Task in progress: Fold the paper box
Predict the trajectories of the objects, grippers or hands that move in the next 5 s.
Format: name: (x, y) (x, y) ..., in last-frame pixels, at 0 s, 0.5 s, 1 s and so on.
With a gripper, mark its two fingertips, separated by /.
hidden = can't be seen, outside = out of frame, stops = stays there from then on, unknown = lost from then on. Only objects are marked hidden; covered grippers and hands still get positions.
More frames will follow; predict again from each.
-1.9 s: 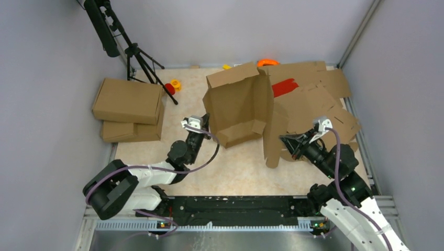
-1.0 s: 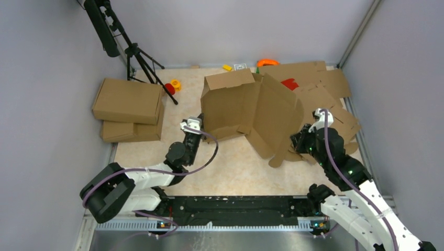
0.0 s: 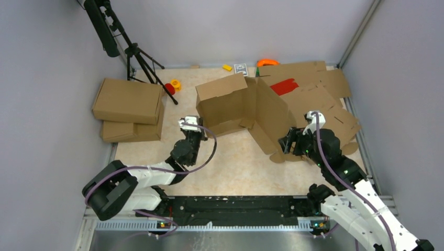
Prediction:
brown cardboard box with lid: (248, 114) (249, 116) (248, 113) (246, 111) (247, 111) (247, 111) (247, 112) (246, 117) (243, 122) (245, 121) (253, 121)
robot's left gripper: (202, 118)/(202, 118) (204, 119)/(204, 119) (206, 122)/(206, 123) (185, 111)/(198, 112) (186, 85)/(197, 89) (194, 72)/(201, 78) (207, 81)/(207, 81) (208, 99)/(208, 99) (202, 105)/(202, 105) (200, 112)/(200, 112) (210, 119)/(210, 119)
robot's right gripper: (280, 139)/(293, 137) (282, 127)/(291, 124) (280, 130)/(280, 130) (280, 131)/(280, 131) (281, 128)/(281, 128) (279, 129)/(279, 129) (278, 129)/(278, 129) (279, 130)/(279, 130) (272, 133)/(272, 133) (275, 134)/(280, 133) (280, 133)/(300, 130)

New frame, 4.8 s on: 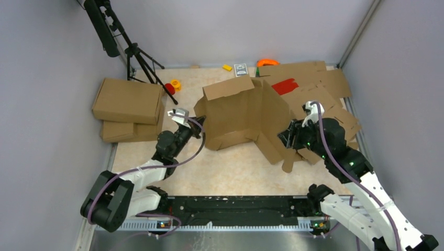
brown cardboard box with lid: (247, 119) (257, 122) (262, 123) (266, 123) (266, 123) (266, 124) (267, 125) (267, 127) (268, 126) (269, 126) (263, 130)
robot's left gripper: (206, 116)/(206, 116) (212, 121)/(212, 121) (209, 119)/(209, 119) (209, 119)/(209, 119) (210, 119)/(210, 119) (210, 120)/(210, 120) (211, 120)/(211, 120) (211, 120)/(211, 120) stops
robot's right gripper: (279, 134)/(287, 132) (289, 129)/(310, 128) (306, 120)/(331, 117) (288, 88)/(290, 87) (265, 75)/(265, 75) (264, 92)/(264, 92) (262, 96)/(262, 96) (263, 102)/(263, 102) (270, 87)/(277, 85) (275, 101)/(289, 96) (279, 111)/(280, 111)

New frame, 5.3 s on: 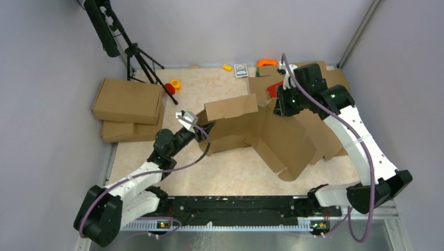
brown cardboard box with lid: (259, 133) (254, 133) (244, 129) (242, 125) (244, 130) (242, 130) (238, 129) (235, 127) (234, 124) (242, 126) (247, 118)
robot's left gripper: (208, 116)/(215, 122) (207, 116)/(207, 116) (203, 109)/(203, 109) (203, 101)/(204, 101) (202, 110)/(205, 110) (202, 122)/(206, 122) (204, 125)/(207, 125) (204, 124)/(206, 123) stops
robot's right gripper: (275, 112)/(277, 111) (274, 112)/(275, 111) (261, 115)/(263, 115) (262, 107)/(263, 107) (258, 113)/(259, 113) (258, 117)/(263, 116) (255, 121)/(261, 121) (249, 116)/(254, 118) (247, 113)/(253, 116) (255, 110)/(271, 114) (281, 92)/(293, 100)

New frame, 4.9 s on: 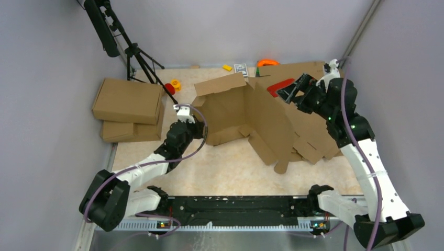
brown cardboard box with lid: (247, 119) (250, 118) (243, 121) (238, 127) (236, 131) (233, 129) (237, 124) (252, 127) (254, 132) (256, 136) (254, 138)
robot's left gripper: (204, 122)/(204, 122) (206, 122)/(206, 122) (207, 123)/(207, 123) (210, 122)/(210, 122) (214, 123)/(214, 123) (215, 119)/(215, 119) (211, 116)/(211, 116) (210, 119)/(210, 119) (211, 119)/(211, 119) stops
robot's right gripper: (278, 91)/(292, 98) (277, 109)/(278, 111) (269, 115)/(270, 115) (259, 133)/(259, 133) (256, 140)/(256, 140) (251, 129)/(251, 129) (263, 122)/(270, 124) (267, 101)/(280, 103) (264, 103)/(275, 105) (263, 111)/(271, 113) (259, 113)/(266, 115)

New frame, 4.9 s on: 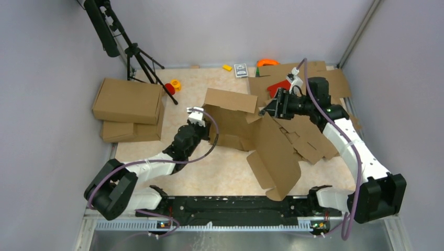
brown cardboard box with lid: (254, 138) (252, 137) (250, 135) (247, 137) (248, 137) (248, 136) (247, 135) (243, 133) (244, 134) (244, 136) (242, 138)
robot's left gripper: (211, 122)/(211, 122) (209, 132)/(215, 133) (213, 139)/(215, 139) (212, 139)/(217, 140) (193, 128)/(205, 129) (197, 128)/(207, 130) (205, 127)/(206, 127) (210, 130)/(210, 130) (210, 136)/(210, 136) stops
robot's right gripper: (260, 113)/(267, 114) (256, 113)/(261, 115) (251, 112)/(256, 114) (252, 110)/(257, 111) (253, 110)/(258, 111) (253, 110)/(258, 111) (251, 110)/(256, 112) (251, 108)/(255, 109) (253, 105)/(257, 108) (253, 109)/(263, 113) (256, 108)/(267, 114)

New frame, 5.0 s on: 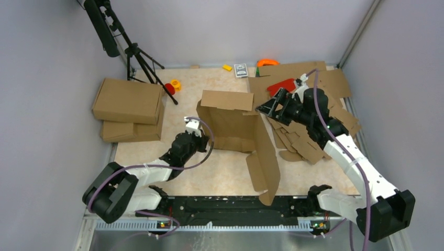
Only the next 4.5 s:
brown cardboard box with lid: (241, 138) (244, 137) (251, 137) (253, 137) (255, 137) (255, 135) stops
robot's left gripper: (209, 136)/(209, 136) (209, 137)/(209, 137) (209, 137)/(209, 137) (210, 137)/(210, 137) (205, 136)/(211, 138) (196, 125)/(210, 129) (183, 113)/(200, 113) (177, 112)/(183, 98) (192, 110)/(194, 98) (198, 110)/(200, 100)
robot's right gripper: (258, 108)/(268, 114) (259, 96)/(267, 104) (257, 88)/(263, 99) (255, 96)/(263, 105) stops

